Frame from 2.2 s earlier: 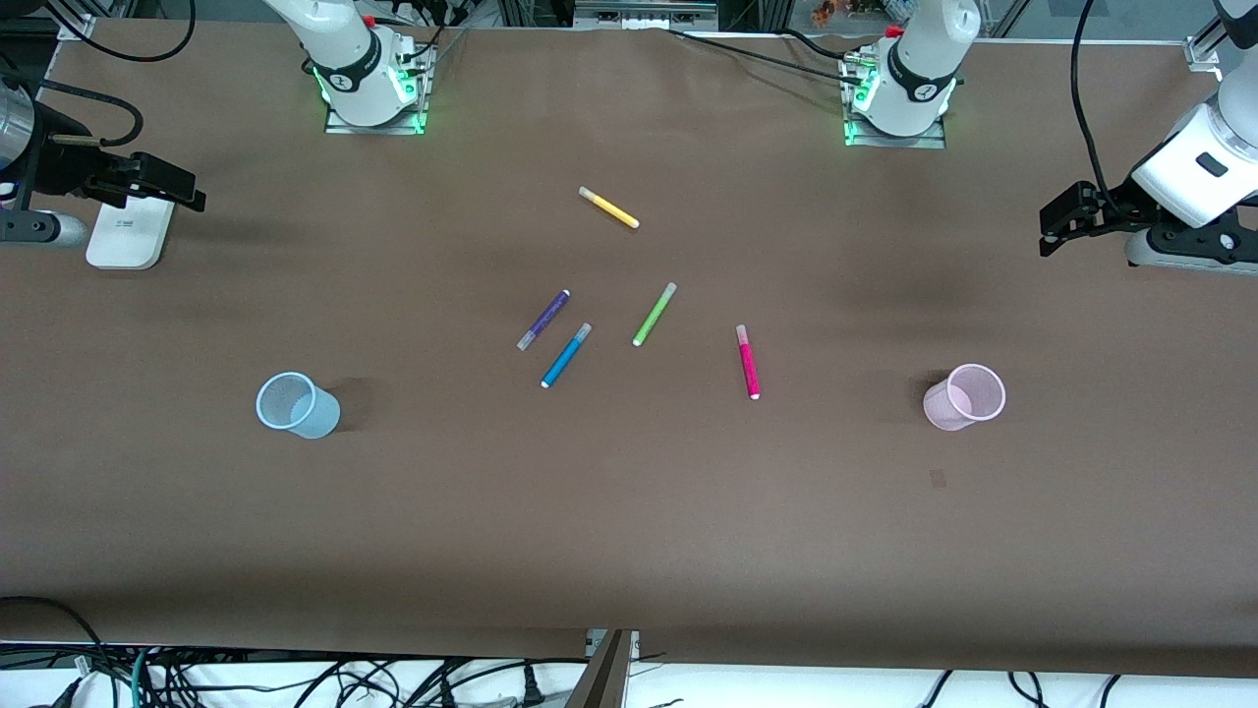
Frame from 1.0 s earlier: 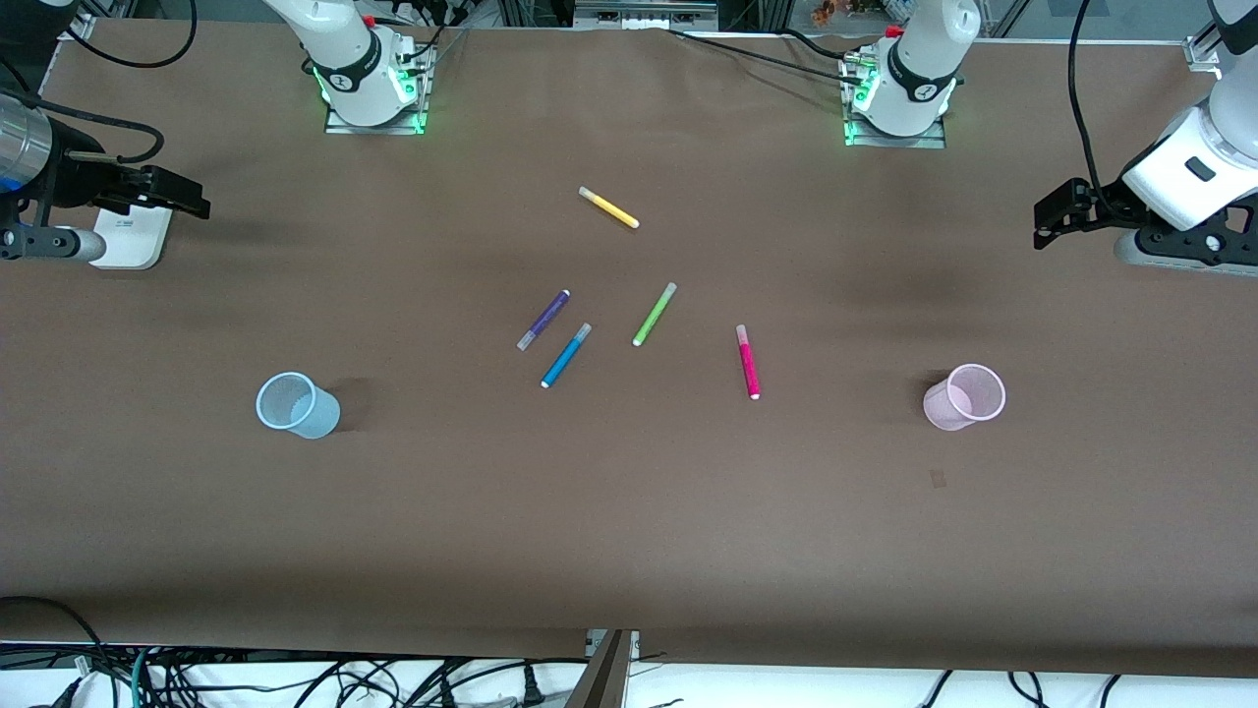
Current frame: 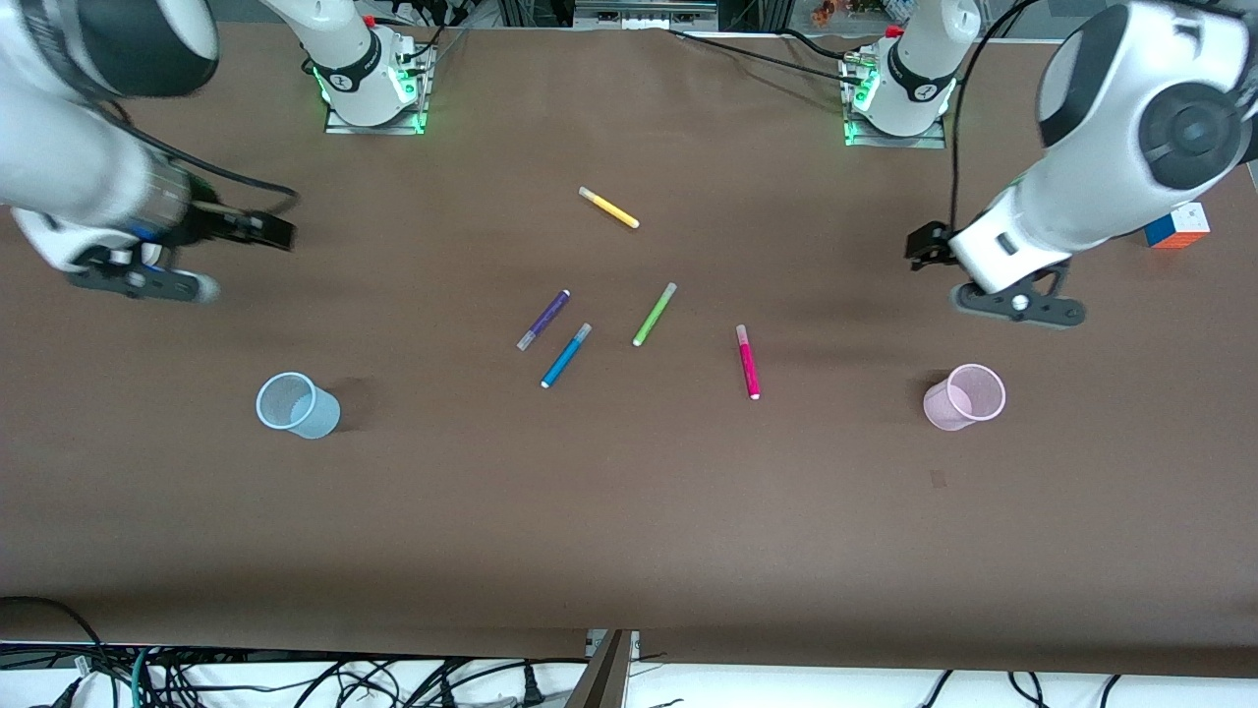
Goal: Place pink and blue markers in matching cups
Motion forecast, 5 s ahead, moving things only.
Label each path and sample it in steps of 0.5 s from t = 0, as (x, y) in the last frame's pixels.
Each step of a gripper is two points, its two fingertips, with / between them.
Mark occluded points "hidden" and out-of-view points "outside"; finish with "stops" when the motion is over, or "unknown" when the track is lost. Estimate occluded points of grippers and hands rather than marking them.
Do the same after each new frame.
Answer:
blue marker: (566, 356) (566, 356) (566, 356) (566, 356) (566, 356) (566, 357) (547, 369) (461, 362) (375, 360) (297, 367) (284, 380)
pink marker: (747, 362) (747, 362) (747, 362) (747, 362) (747, 362) (747, 362) (749, 361) (760, 357) (801, 353) (907, 350) (1000, 371)
robot's left gripper: (918, 263)/(987, 275) (827, 289)/(889, 299) (765, 304)/(821, 310) (733, 312)/(784, 320) (726, 321)/(775, 328) (733, 324)/(763, 330) (734, 323)/(755, 327) (741, 325)/(749, 326) (799, 306)/(808, 308) (925, 296)/(934, 300) (1058, 322)/(1067, 329)
robot's right gripper: (214, 233)/(285, 244) (395, 293)/(451, 320) (498, 332)/(540, 365) (545, 342)/(584, 372) (543, 344)/(582, 373) (560, 360)/(579, 372) (541, 373)/(549, 378) (461, 366)/(471, 372) (357, 359)/(367, 364) (293, 368)/(299, 374) (286, 382)/(288, 388)

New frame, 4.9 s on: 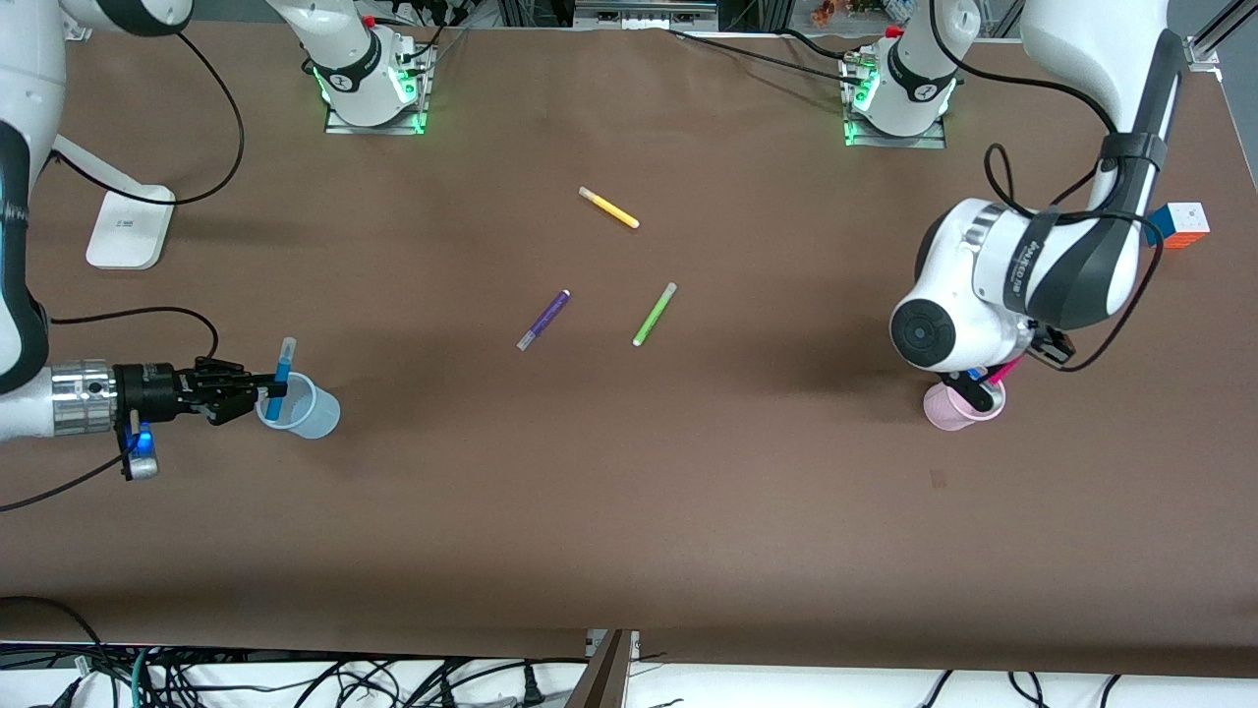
pink marker: (1004, 368) (977, 390) stops
robot's left gripper: (1046, 319)/(1055, 326) (1045, 329)/(1052, 336) (1026, 320)/(1060, 353) (1025, 309)/(1088, 337) (1041, 310)/(1115, 331) (1056, 258)/(1139, 268) (1061, 249)/(1144, 247) (1070, 236)/(1152, 234) stops
robot's right gripper: (283, 382)/(286, 388) (302, 381)/(304, 388) (291, 378)/(292, 385) (289, 372)/(294, 393) (272, 372)/(277, 403) (178, 331)/(211, 353) (119, 260)/(188, 275) (128, 259)/(200, 273) (130, 255)/(203, 270) (139, 230)/(210, 245) (156, 213)/(226, 227)

